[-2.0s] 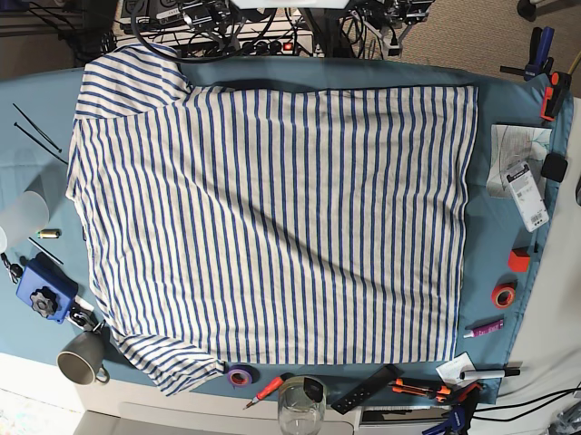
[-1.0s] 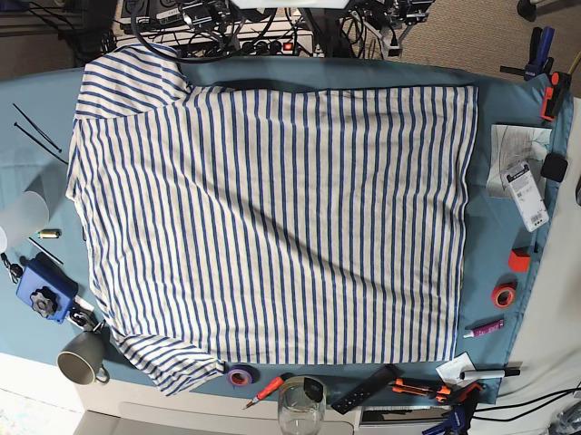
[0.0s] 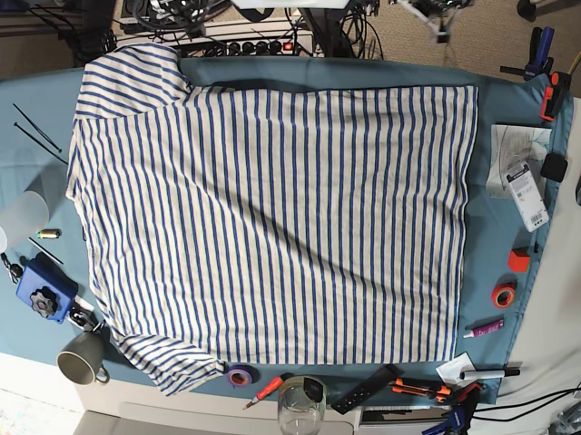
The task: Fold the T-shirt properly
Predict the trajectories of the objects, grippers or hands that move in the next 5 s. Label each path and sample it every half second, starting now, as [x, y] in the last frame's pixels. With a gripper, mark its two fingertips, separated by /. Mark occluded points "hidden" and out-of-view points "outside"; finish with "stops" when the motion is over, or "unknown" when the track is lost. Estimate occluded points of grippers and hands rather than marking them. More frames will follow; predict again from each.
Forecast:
robot's left gripper: [418, 15]/[417, 15] [440, 9]/[439, 9] [448, 24]/[447, 24] [473, 60]/[473, 59] [473, 82]/[472, 81] [483, 87]/[462, 79] [483, 88]/[462, 80] [484, 96]/[462, 87] [473, 111]/[451, 104] [485, 98]/[460, 95] [462, 99]/[460, 99]
robot's right gripper: outside outside outside [155, 37]/[154, 37] [149, 57]/[129, 63] [115, 81]/[90, 82] [95, 76]/[73, 73] [111, 77]/[92, 74] [116, 77]/[97, 74] [116, 76]/[97, 73] [108, 75]/[106, 75]

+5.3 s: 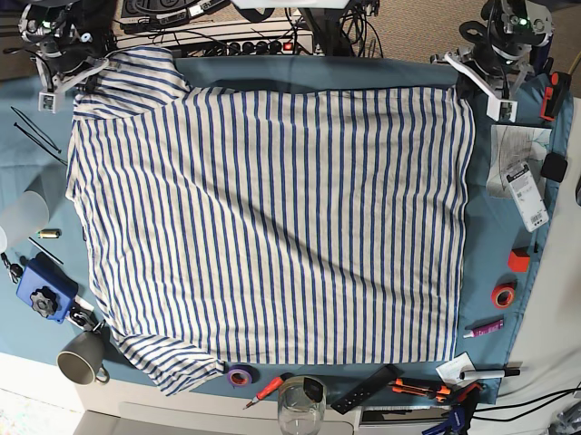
blue and white striped T-shirt: [271, 223] [270, 222] [269, 220] [270, 217] [271, 220] [273, 241] [272, 249] [271, 255] [271, 261] [268, 265] [268, 265]
robot's left gripper: [464, 102]/[462, 102] [465, 108]/[463, 107] [497, 109]/[495, 109] [515, 95]/[513, 95] [515, 127]/[513, 127] [522, 162]/[520, 161] [507, 194]/[505, 194] [484, 224]/[482, 224] [492, 246]/[490, 246] [457, 253]/[455, 253] [474, 249]/[472, 249]
robot's right gripper: [107, 74]/[106, 74] [113, 71]/[112, 71] [54, 85]/[53, 85] [53, 84]/[51, 84] [49, 105]/[48, 105] [65, 143]/[64, 143] [73, 170]/[72, 169] [52, 195]/[51, 194] [74, 231]/[73, 231] [74, 230]/[73, 229] [79, 235]/[78, 235]

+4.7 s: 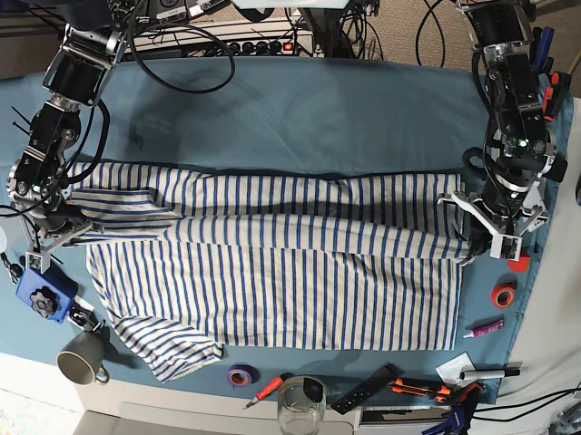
blue and white striped T-shirt: [268, 265] [268, 266] [268, 266] [268, 266] [268, 266] [268, 266] [268, 266] [268, 265] [268, 263] [271, 247] [277, 211]
robot's left gripper: [476, 255]/[474, 255] [471, 253]/[470, 253] [477, 253]/[464, 252] [474, 240]/[455, 239] [466, 212]/[449, 210] [452, 204]/[435, 202] [453, 204]/[435, 202] [447, 203]/[445, 203] [455, 197]/[453, 197] [470, 183]/[468, 183] [486, 143]/[484, 143]
robot's right gripper: [72, 232]/[71, 231] [76, 239]/[75, 239] [76, 244]/[71, 242] [67, 269]/[52, 264] [63, 230]/[51, 224] [68, 192]/[56, 186] [90, 178]/[78, 173] [85, 179]/[83, 178] [70, 177]/[67, 176] [71, 160]/[68, 159] [66, 118]/[63, 117]

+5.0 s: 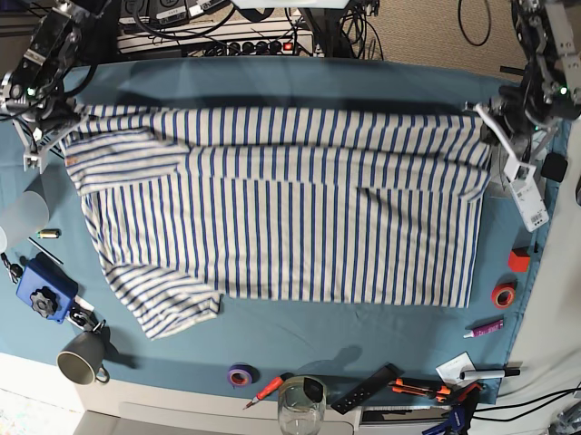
blue and white striped T-shirt: [277, 211] [278, 202] [278, 193] [279, 184] stops
robot's left gripper: [486, 143]/[484, 143] [484, 111]/[482, 111] [485, 112]/[483, 111] [501, 120]/[489, 117] [513, 179]/[496, 174] [519, 235]/[498, 232] [475, 239]/[455, 234] stops
robot's right gripper: [66, 118]/[63, 117] [74, 88]/[71, 88] [77, 87]/[74, 87] [79, 97]/[65, 97] [57, 171]/[43, 168] [57, 201]/[44, 196] [94, 262]/[71, 259] [124, 272]/[103, 274] [125, 259]/[112, 260] [101, 259]/[100, 259] [111, 255]/[110, 255]

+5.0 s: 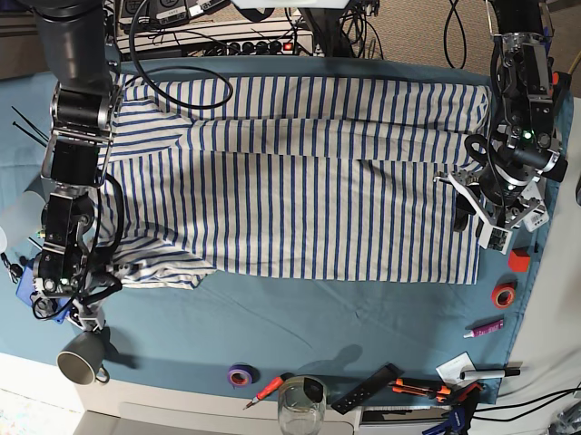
robot's left gripper: [475, 238]/[455, 232] [475, 237]/[455, 232] [475, 237]/[455, 232] [475, 234]/[455, 229] [475, 235]/[455, 229] [474, 235]/[454, 229] [474, 237]/[454, 231] [481, 276]/[462, 274] [482, 275]/[466, 275] [461, 272]/[459, 272] [451, 264]/[449, 264]
robot's right gripper: [111, 255]/[110, 255] [143, 217]/[142, 217] [162, 201]/[149, 205] [178, 193]/[164, 198] [123, 255]/[107, 251] [116, 257]/[99, 249] [131, 249]/[115, 241] [134, 250]/[118, 242] [134, 249]/[118, 241] [127, 245]/[126, 245] [117, 270]/[116, 270]

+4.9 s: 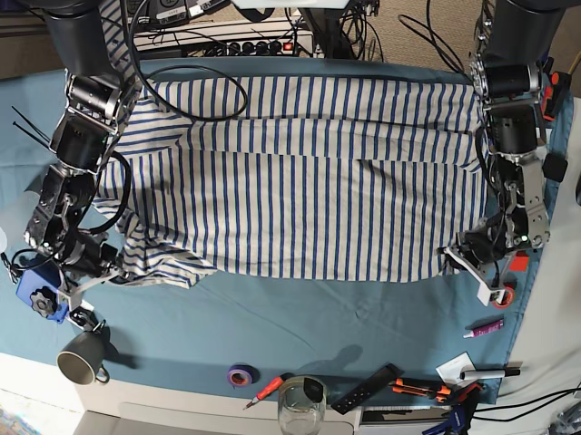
blue and white striped T-shirt: [281, 179] [281, 180] [281, 177] [279, 162] [278, 148] [277, 138] [276, 135] stops
robot's left gripper: [452, 264]/[450, 264] [451, 292]/[449, 292] [481, 264]/[479, 264] [480, 247]/[478, 247] [502, 215]/[499, 215] [495, 180]/[493, 180] [493, 155]/[491, 155] [492, 138]/[490, 138] [503, 140]/[481, 134] [501, 147]/[479, 141] [471, 130]/[450, 125]
robot's right gripper: [121, 266]/[120, 265] [119, 273]/[118, 273] [108, 260]/[107, 260] [81, 215]/[80, 215] [67, 189]/[66, 188] [67, 161]/[66, 160] [59, 126]/[58, 126] [58, 119]/[58, 119] [67, 124]/[56, 121] [45, 141]/[33, 139] [45, 142]/[33, 139]

